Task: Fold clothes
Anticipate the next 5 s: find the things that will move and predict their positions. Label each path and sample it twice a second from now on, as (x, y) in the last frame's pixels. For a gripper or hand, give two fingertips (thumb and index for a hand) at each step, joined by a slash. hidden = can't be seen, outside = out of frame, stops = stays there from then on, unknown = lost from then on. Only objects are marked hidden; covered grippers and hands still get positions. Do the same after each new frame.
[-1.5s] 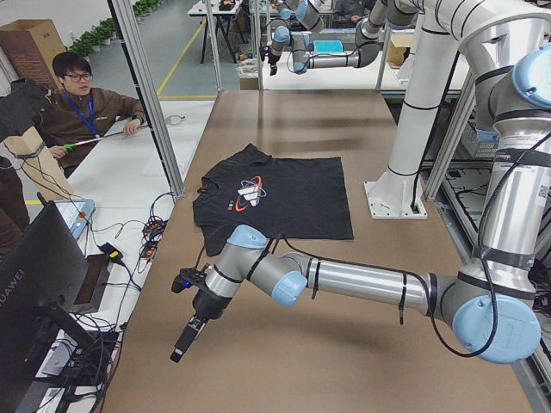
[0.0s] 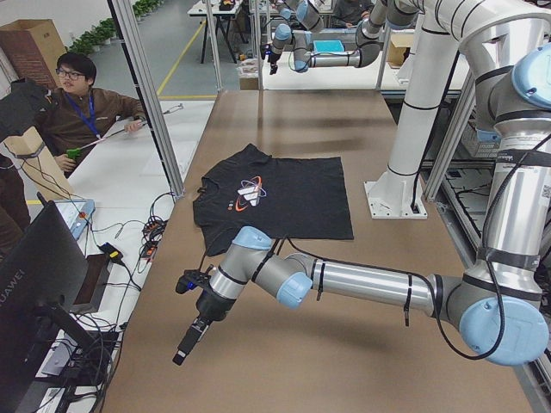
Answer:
left gripper: (174, 361)/(179, 365) (184, 331)/(189, 334) (194, 300)/(199, 303) (203, 271)/(207, 274) (203, 255)/(207, 258) (202, 239)/(206, 242) (201, 236)/(205, 238) (200, 232)/(203, 235) stops
right gripper: (270, 74)/(275, 74) (267, 77)/(271, 77) (264, 79)/(268, 79) (261, 84)/(264, 84) (255, 97)/(259, 98) (250, 111)/(253, 112) (249, 124)/(253, 125) (249, 137)/(252, 138) (249, 142)/(253, 143) (250, 146)/(253, 147) (248, 149)/(251, 149)

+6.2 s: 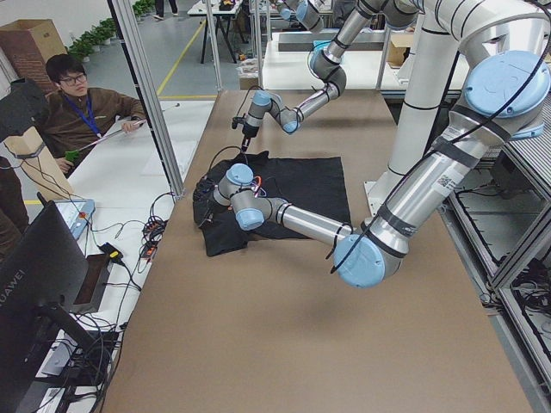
left gripper: (198, 227)/(201, 230) (198, 228)/(201, 230) (198, 228)/(201, 231) (198, 228)/(201, 231) (198, 231)/(202, 234) (199, 236)/(203, 239) (199, 240)/(204, 244) (200, 249)/(206, 253) (201, 256)/(207, 259) (204, 255)/(209, 257) (207, 253)/(211, 255)
right gripper: (241, 153)/(244, 154) (241, 160)/(244, 161) (238, 162)/(241, 163) (234, 162)/(237, 163) (232, 160)/(234, 161) (229, 158)/(232, 159) stops

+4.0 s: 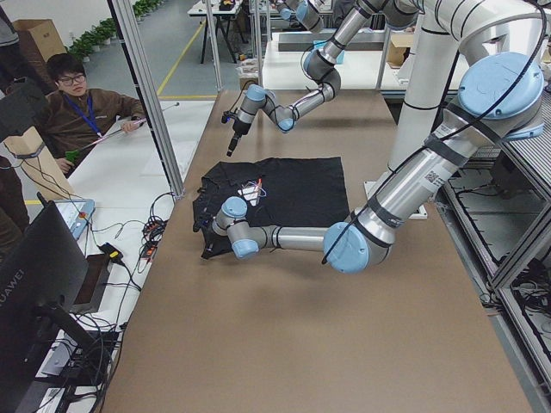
left gripper: (201, 256)/(208, 259) (204, 254)/(209, 257) (207, 252)/(211, 255) (210, 251)/(213, 252) (214, 226)/(218, 227) (219, 203)/(223, 204) (223, 195)/(226, 197) (220, 198)/(223, 200) (216, 201)/(220, 203) (219, 206)/(223, 209) (224, 212)/(229, 215)

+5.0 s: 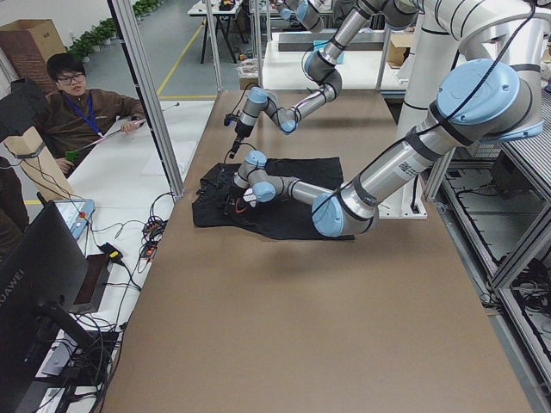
left gripper: (224, 213)/(229, 215) (239, 208)/(245, 210) (247, 205)/(254, 207) (250, 203)/(257, 206) (253, 202)/(259, 205) (260, 207)/(267, 209) (272, 218)/(280, 219) (289, 231)/(297, 233) (303, 243)/(311, 244) stops
right gripper: (229, 157)/(232, 158) (230, 157)/(233, 158) (237, 154)/(240, 155) (249, 150)/(252, 151) (261, 147)/(264, 147) (275, 141)/(279, 141) (293, 135)/(297, 135) (306, 140)/(310, 140) (318, 144)/(321, 144) (324, 149)/(328, 149) (331, 153)/(335, 153)
hand on the right: (123, 127)/(127, 132) (123, 127)/(127, 132) (123, 127)/(127, 133) (122, 127)/(127, 133) (122, 127)/(127, 133) (118, 128)/(123, 134) (113, 129)/(116, 135) (116, 128)/(119, 134) (118, 127)/(122, 133) (121, 128)/(124, 134) (123, 128)/(127, 134)

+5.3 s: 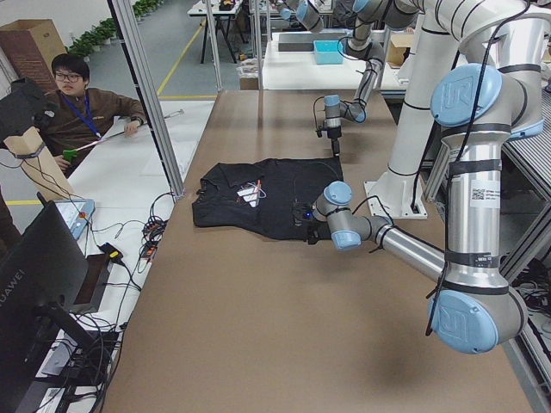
black printed T-shirt: (275, 197) (275, 197) (275, 196) (275, 196) (275, 196) (275, 196) (277, 195) (281, 193) (285, 190) stops
left gripper: (307, 243)/(315, 244) (312, 242)/(320, 243) (317, 241)/(324, 243) (323, 240)/(330, 242) (333, 242)/(340, 245) (344, 243)/(350, 247) (352, 241)/(358, 245) (354, 229)/(359, 232) (356, 217)/(360, 220) (354, 206)/(358, 209) (341, 200)/(344, 202)
right gripper: (335, 157)/(339, 157) (336, 156)/(340, 156) (337, 155)/(340, 155) (337, 155)/(341, 155) (337, 153)/(341, 153) (337, 152)/(341, 152) (339, 149)/(342, 149) (343, 144)/(346, 144) (347, 140)/(351, 139) (348, 135)/(352, 134) (339, 132)/(342, 131)
hand on the left: (67, 159)/(70, 163) (67, 158)/(69, 163) (66, 157)/(69, 162) (65, 157)/(68, 162) (65, 156)/(68, 161) (65, 155)/(68, 160) (66, 148)/(68, 152) (66, 127)/(67, 127) (67, 105)/(65, 101) (68, 88)/(64, 81) (67, 87)/(64, 81)

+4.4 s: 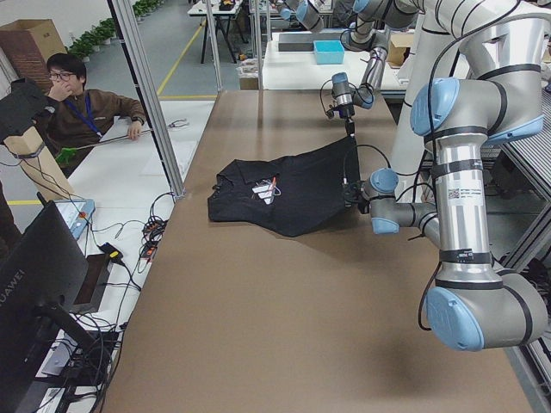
black printed T-shirt: (288, 188) (285, 189) (281, 190) (277, 191) (272, 189) (269, 189) (266, 189) (263, 189) stops
left gripper: (357, 207)/(361, 210) (343, 201)/(347, 204) (330, 195)/(333, 197) (312, 191)/(315, 192) (279, 195)/(282, 196) (265, 200)/(268, 201) (251, 205)/(254, 206) (238, 208)/(241, 209) (236, 202)/(240, 204) stops
right gripper: (350, 136)/(354, 135) (341, 132)/(344, 132) (332, 129)/(335, 128) (319, 125)/(322, 126) (292, 125)/(295, 126) (280, 127)/(283, 128) (267, 130)/(270, 131) (256, 132)/(258, 132) (252, 133)/(255, 134) (250, 135)/(254, 136) (248, 136)/(253, 137)
hand on the left: (68, 88)/(65, 81) (67, 87)/(64, 81) (67, 87)/(63, 81) (65, 87)/(62, 83) (58, 89)/(59, 93) outside outside outside outside outside outside

